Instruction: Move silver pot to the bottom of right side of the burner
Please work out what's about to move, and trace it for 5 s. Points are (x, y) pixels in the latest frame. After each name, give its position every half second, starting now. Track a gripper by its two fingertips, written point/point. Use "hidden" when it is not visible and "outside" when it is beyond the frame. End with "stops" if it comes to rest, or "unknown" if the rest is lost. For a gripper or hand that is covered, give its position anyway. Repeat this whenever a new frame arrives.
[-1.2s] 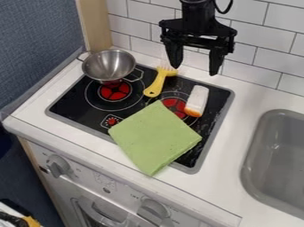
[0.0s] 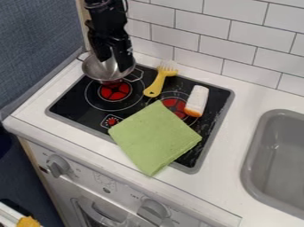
silver pot: (109, 67) (109, 67) (108, 68) (104, 69) (110, 70) (118, 70) (127, 70) (145, 93) (151, 113) (154, 125) (155, 125)
black robot gripper: (103, 61)/(124, 72) (101, 73)/(119, 83) (103, 80)/(120, 94) (108, 85)/(119, 95) (116, 83)/(124, 90) (124, 80)/(130, 84) (133, 76)/(137, 79) (149, 100)/(153, 103) (153, 118)/(160, 123) (155, 121)/(170, 133) (159, 118)/(187, 136)

